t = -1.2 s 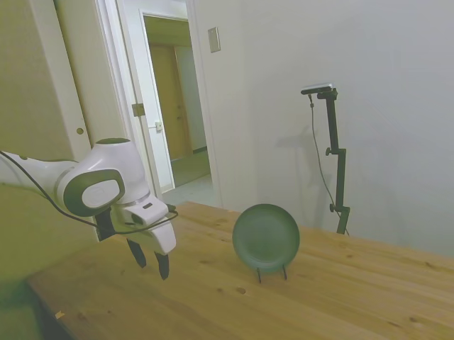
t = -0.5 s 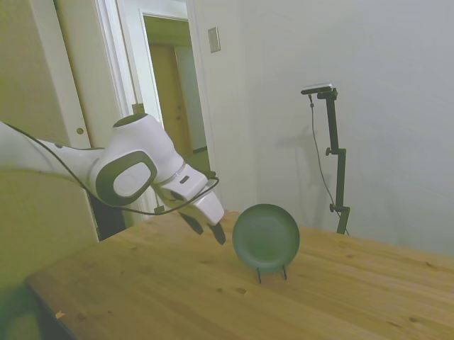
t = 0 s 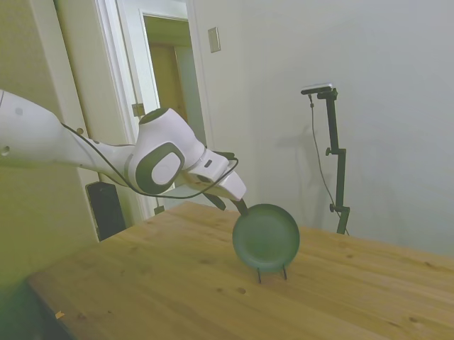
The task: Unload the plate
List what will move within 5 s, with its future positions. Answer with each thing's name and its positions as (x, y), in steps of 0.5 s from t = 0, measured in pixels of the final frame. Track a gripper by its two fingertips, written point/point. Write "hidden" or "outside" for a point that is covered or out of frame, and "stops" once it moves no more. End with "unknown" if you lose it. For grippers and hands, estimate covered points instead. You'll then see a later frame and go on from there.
green plate: (266, 238) (266, 238) (266, 238) (266, 238) (266, 236) (267, 234) (267, 232) (247, 204) (228, 188) (226, 214) (237, 235)
gripper: (246, 214)/(225, 208) (245, 205)/(225, 198) (252, 218)/(232, 210) (251, 221)/(230, 213) (247, 221)/(230, 214) (245, 221)/(236, 217) (241, 217)/(241, 217) (235, 197)/(235, 197) (201, 171)/(201, 171) (208, 203)/(208, 203) (219, 218)/(219, 218)

